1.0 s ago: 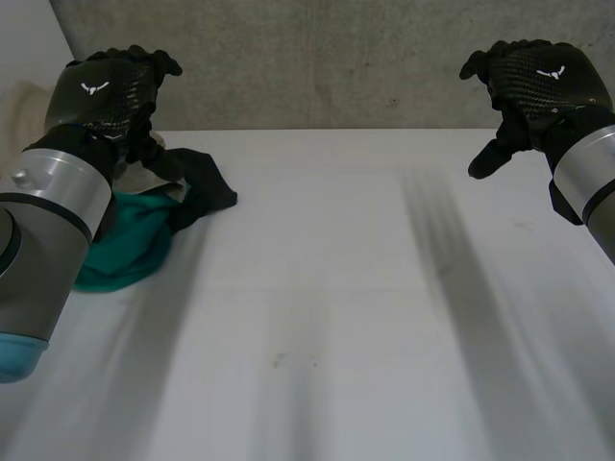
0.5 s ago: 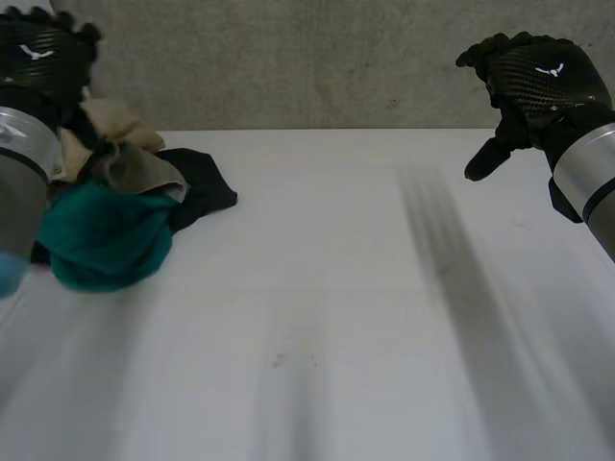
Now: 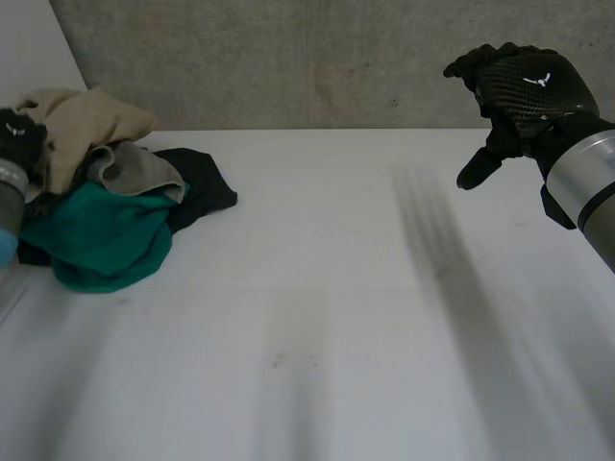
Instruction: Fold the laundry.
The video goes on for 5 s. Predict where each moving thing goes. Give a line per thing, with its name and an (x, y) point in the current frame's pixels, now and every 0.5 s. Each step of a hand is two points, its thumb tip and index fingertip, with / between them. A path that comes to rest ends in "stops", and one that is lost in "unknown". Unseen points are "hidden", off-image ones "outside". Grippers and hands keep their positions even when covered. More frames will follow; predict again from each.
tan shorts: (79, 134) (240, 130) (292, 187) (343, 244) (361, 252) (369, 248) (374, 246) (370, 248) (367, 251) (363, 251) (360, 243)
left robot hand: (35, 181)/(44, 132) (312, 173)/(344, 85) (274, 213)/(306, 138) (235, 252)/(268, 191) (234, 248)/(265, 190) (241, 232)/(270, 176) (244, 233)/(272, 177) (240, 257)/(268, 202) (236, 281)/(264, 226) (242, 269)/(266, 217) (244, 283)/(269, 224)
right robot hand: (462, 184)/(446, 74) (490, 170)/(479, 59) (440, 262)/(427, 166) (391, 353)/(375, 272) (415, 333)/(394, 266) (457, 285)/(431, 231) (480, 267)/(451, 217) (473, 292)/(447, 237) (467, 317)/(443, 257) (463, 348)/(439, 281) (471, 312)/(454, 271)

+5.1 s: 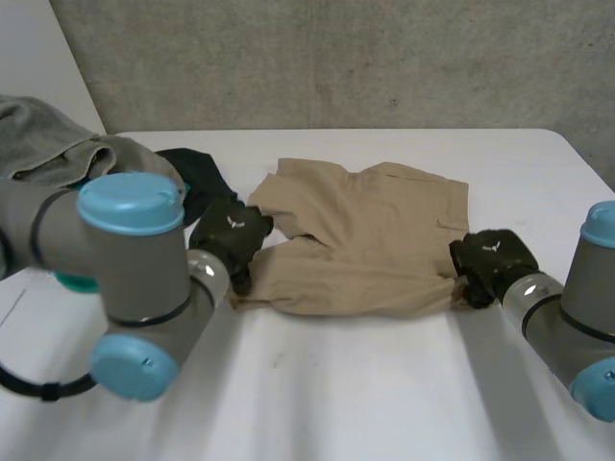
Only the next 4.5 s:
tan shorts: (359, 241) (359, 242) (363, 269) (368, 296) (372, 304) (377, 283) (381, 263) (394, 253) (401, 258) (391, 259)
left robot hand: (243, 290)/(269, 229) (234, 336)/(264, 271) (238, 349)/(271, 287) (242, 362)/(277, 303) (248, 355)/(284, 294) (258, 317)/(292, 247) (267, 279)/(300, 199) (264, 254)/(295, 165) (255, 230)/(283, 134) (262, 200)/(288, 102)
right robot hand: (474, 302)/(457, 267) (478, 302)/(463, 272) (490, 325)/(465, 290) (502, 348)/(468, 308) (507, 354)/(470, 313) (503, 333)/(474, 297) (499, 312)/(478, 281) (469, 274)/(447, 241) (415, 225)/(389, 164) (397, 209)/(378, 117)

